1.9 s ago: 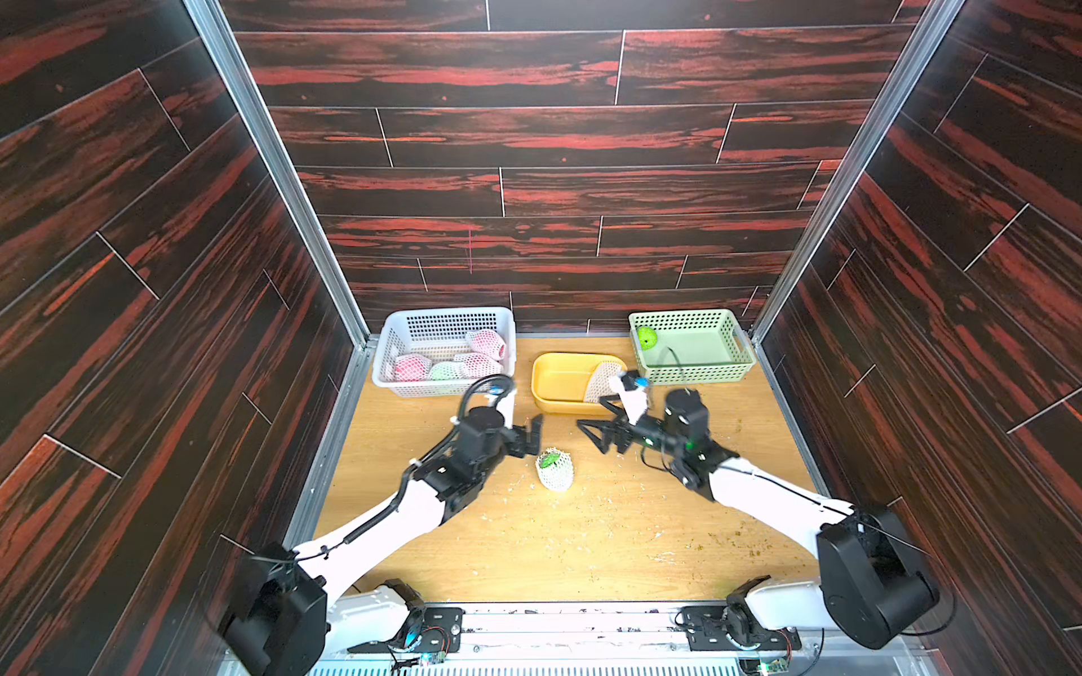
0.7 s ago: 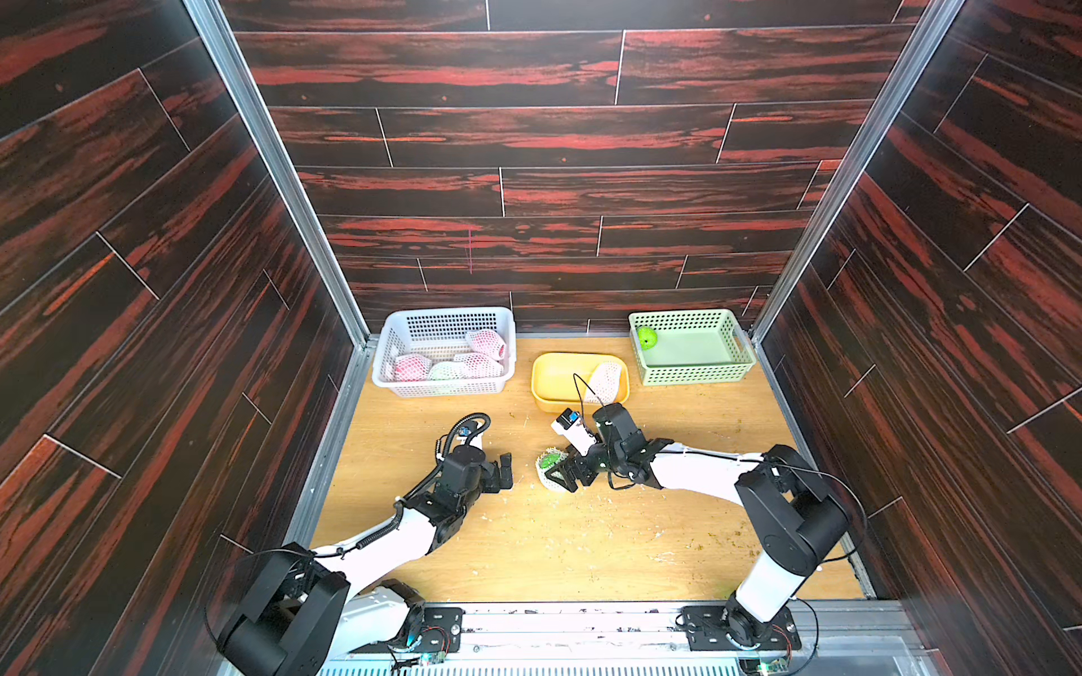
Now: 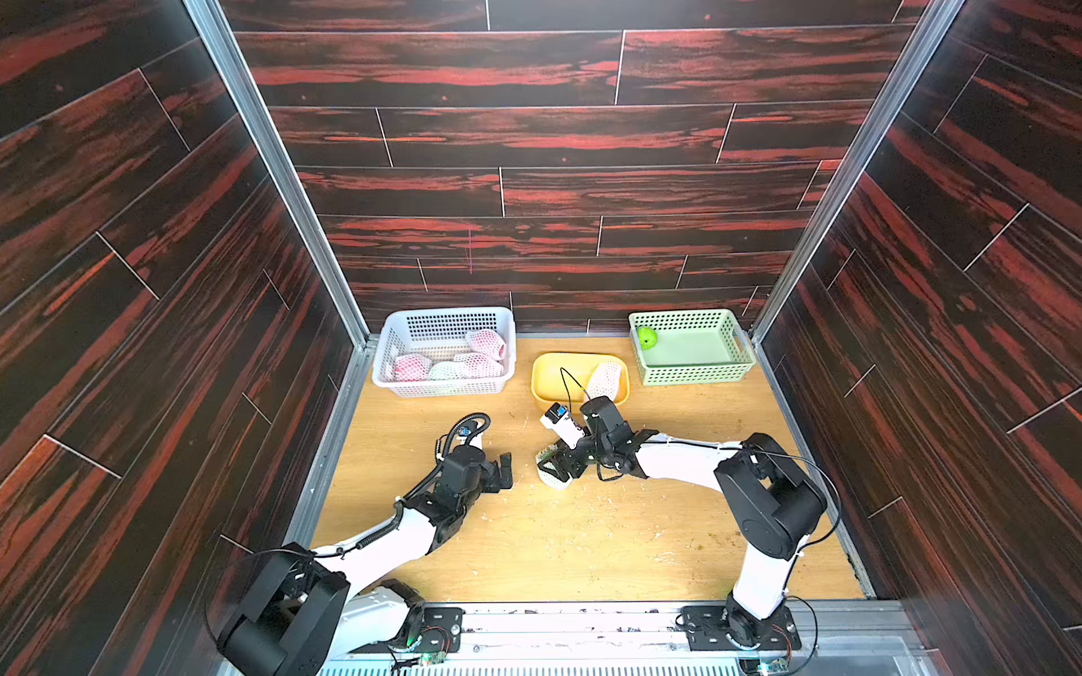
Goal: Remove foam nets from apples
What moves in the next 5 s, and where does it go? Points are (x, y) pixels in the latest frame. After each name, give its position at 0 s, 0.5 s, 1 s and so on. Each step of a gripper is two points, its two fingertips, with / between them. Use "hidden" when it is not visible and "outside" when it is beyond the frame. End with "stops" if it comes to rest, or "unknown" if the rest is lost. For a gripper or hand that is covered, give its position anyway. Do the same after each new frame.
green apple: (553, 465) (553, 466) (556, 485) (558, 483) (558, 483) (558, 483) (556, 484) (560, 479) (561, 471) (561, 457) (563, 441)
white foam net: (553, 468) (555, 470) (558, 487) (558, 485) (558, 485) (558, 485) (557, 486) (562, 479) (562, 470) (561, 457) (563, 439)
robot's left gripper: (469, 456)/(509, 456) (470, 454)/(510, 454) (470, 452)/(511, 452) (475, 448)/(515, 451) (497, 447)/(535, 457) (496, 447)/(534, 456) (493, 445)/(532, 454) (491, 444)/(530, 453) (490, 443)/(530, 452) (492, 444)/(531, 453) (503, 441)/(541, 451)
robot's right gripper: (539, 466)/(556, 447) (542, 463)/(551, 452) (547, 457)/(556, 446) (555, 459)/(567, 447) (557, 460)/(568, 452) (559, 472)/(567, 467) (563, 469)/(565, 467) (561, 464)/(562, 464) (559, 456)/(564, 452) (543, 459)/(553, 451) (577, 460)/(597, 450)

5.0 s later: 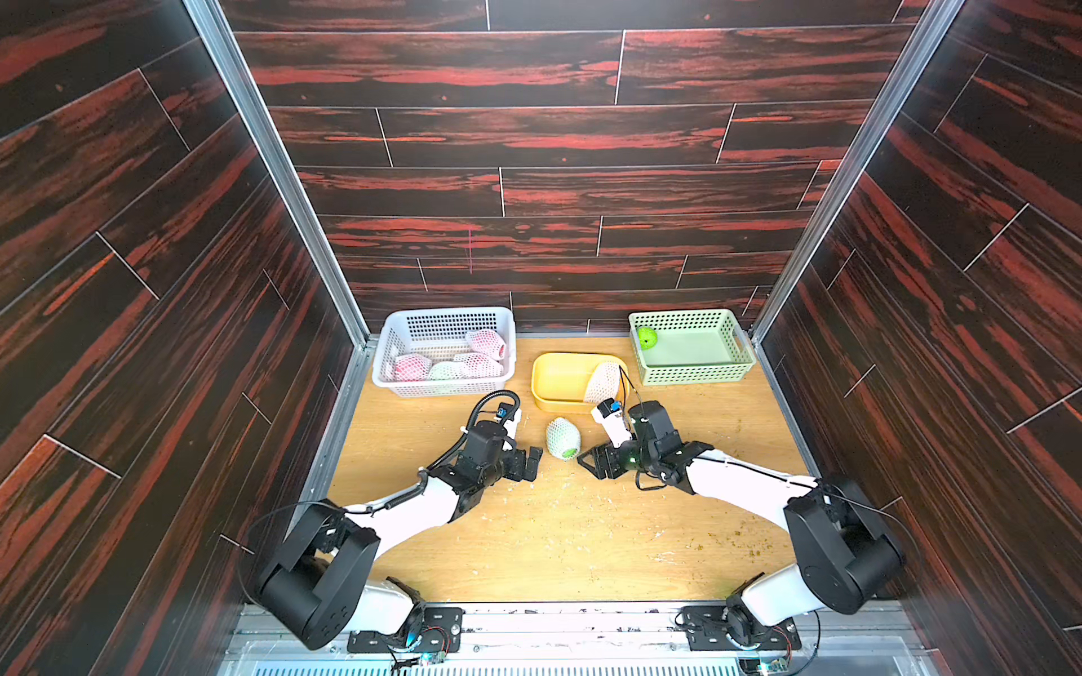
green apple: (563, 441) (559, 442) (557, 440) (550, 433) (546, 426) (545, 428) (546, 431) stops
white foam net: (563, 439) (559, 440) (557, 438) (550, 431) (544, 425) (545, 426) (546, 428) (547, 419) (563, 357) (565, 365) (570, 373)
robot's left gripper: (503, 441)/(541, 451) (504, 441)/(541, 451) (502, 440)/(540, 450) (498, 440)/(537, 450) (496, 438)/(535, 447) (487, 433)/(528, 441) (481, 428)/(523, 436) (481, 429)/(523, 437) (484, 419)/(526, 428) stops
robot's right gripper: (577, 460)/(597, 450) (566, 457)/(587, 446) (559, 447)/(576, 437) (553, 425)/(562, 419) (546, 411)/(549, 409) (547, 414)/(548, 413) (547, 412)/(548, 412) (550, 411)/(551, 411) (576, 343)/(576, 343) (576, 352)/(577, 353) (588, 357)/(601, 360)

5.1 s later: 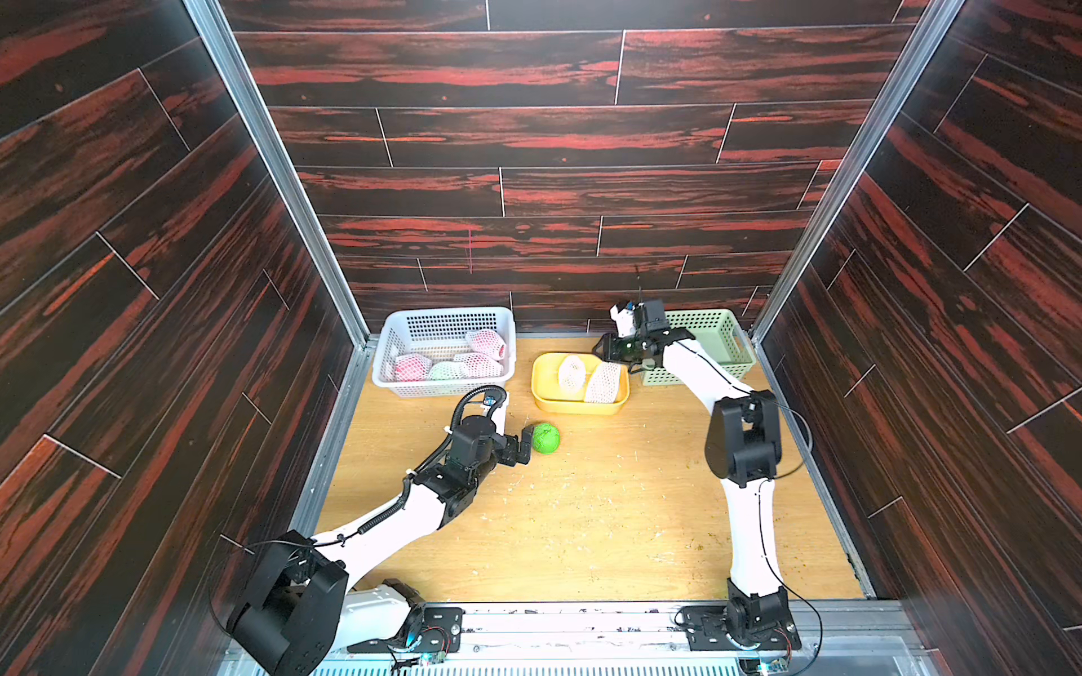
green apple: (544, 438) (544, 438) (544, 438) (544, 438) (546, 439) (549, 417) (579, 374) (647, 333) (668, 342) (661, 354) (656, 357)
robot's left gripper: (491, 418)/(532, 428) (480, 424)/(523, 432) (469, 454)/(510, 460) (474, 454)/(515, 461) (476, 455)/(517, 462) (483, 440)/(524, 447) (500, 405)/(541, 414) (529, 387)/(568, 401) (495, 372)/(534, 373) (464, 349)/(503, 343) (437, 343)/(476, 336)
robot's right gripper: (594, 350)/(608, 352) (556, 405)/(578, 393) (540, 437)/(564, 427) (530, 434)/(555, 426) (533, 442)/(552, 435) (537, 441)/(549, 435) (564, 372)/(575, 371) (668, 310)/(683, 315) (661, 337)/(676, 342) (651, 350)/(666, 355) (643, 346)/(669, 354)

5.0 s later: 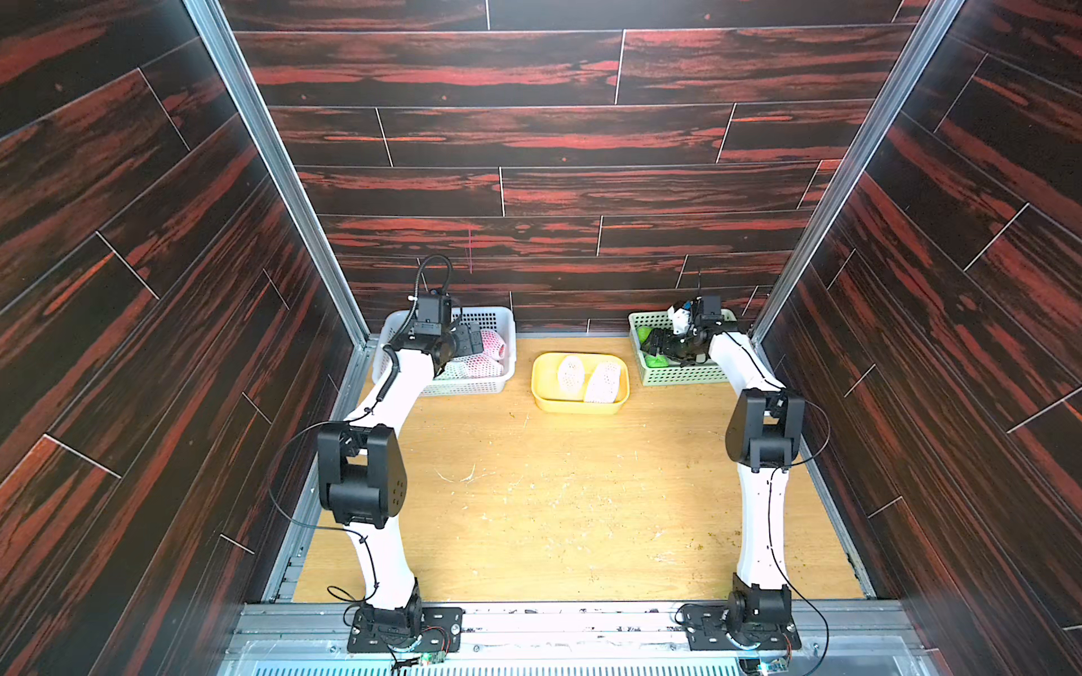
red apple in foam net: hidden (411, 368) (411, 368) (411, 368) (411, 368) (411, 368) (411, 367) (410, 357) (409, 345) (468, 368) (529, 441)
robot's left gripper: (437, 343)/(476, 336) (395, 357)/(434, 350) (391, 360)/(429, 355) (394, 356)/(430, 352) (395, 363)/(431, 359) (397, 362)/(428, 357) (400, 361)/(426, 357) (399, 354)/(424, 351) (397, 337)/(424, 334) (457, 361)/(486, 361) (521, 438)/(547, 450)
robot's right gripper: (643, 346)/(669, 354) (648, 313)/(678, 318) (589, 393)/(612, 382) (573, 423)/(590, 406) (569, 431)/(583, 414) (566, 436)/(578, 421) (565, 436)/(577, 422) (565, 437)/(576, 423) (565, 437)/(576, 423) (577, 437)/(595, 419) (595, 430)/(622, 413)

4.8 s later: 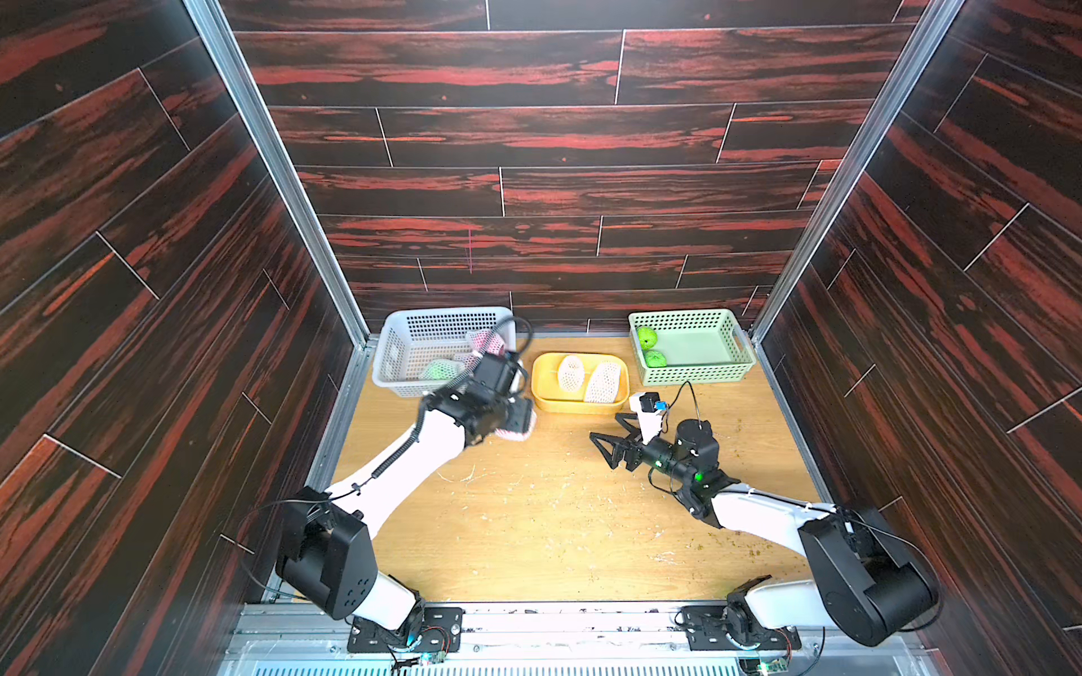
red apple in foam net: (514, 422) (553, 470) (556, 472) (553, 469) (553, 468) (551, 466) (553, 462) (563, 450) (580, 458) (578, 465) (562, 454)
robot's left gripper: (501, 408)/(529, 414) (544, 452)/(567, 468) (544, 447)/(578, 472) (492, 418)/(534, 426) (483, 435)/(523, 438) (486, 439)/(526, 441) (486, 439)/(525, 441) (481, 435)/(521, 437) (483, 435)/(523, 438) (492, 440)/(531, 445) (494, 441)/(532, 445)
robot's right gripper: (591, 435)/(615, 417) (598, 426)/(626, 409) (599, 427)/(628, 411) (580, 431)/(600, 410) (557, 464)/(576, 450) (551, 480)/(571, 465) (552, 470)/(568, 461) (555, 452)/(574, 444) (577, 465)/(600, 459) (570, 467)/(593, 462) (553, 442)/(582, 434)

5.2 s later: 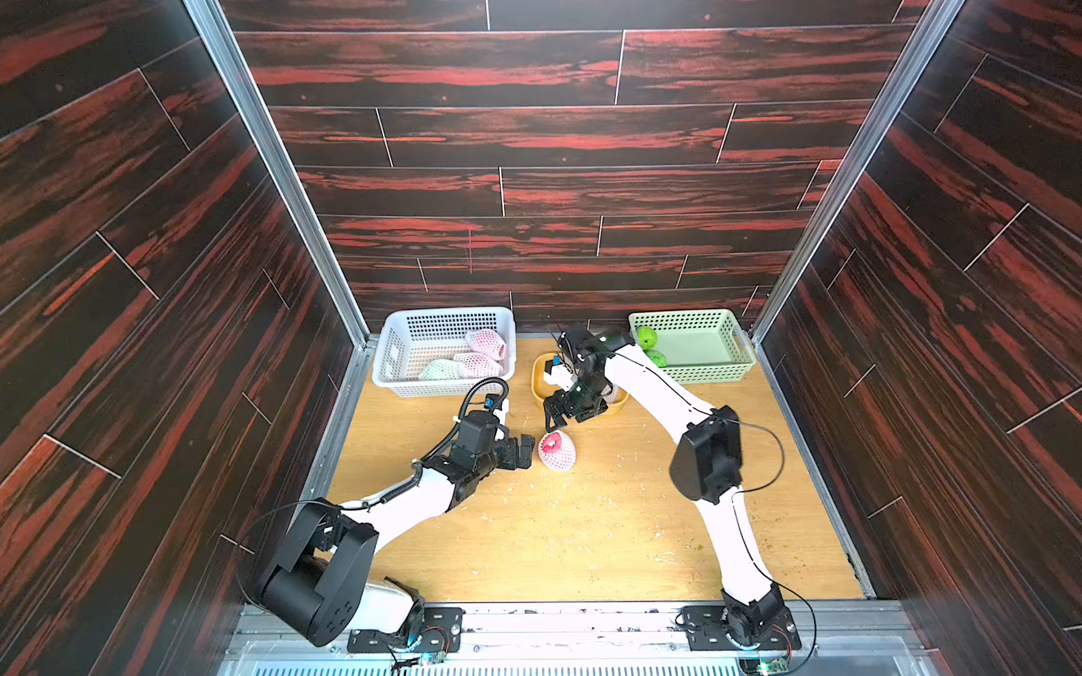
robot's right gripper: (550, 430)/(579, 421) (567, 456)/(587, 434) (558, 460)/(575, 430) (551, 457)/(568, 428) (548, 458)/(564, 431) (549, 453)/(562, 433) (548, 451)/(560, 431) (547, 452)/(560, 430) (548, 452)/(560, 431) stops

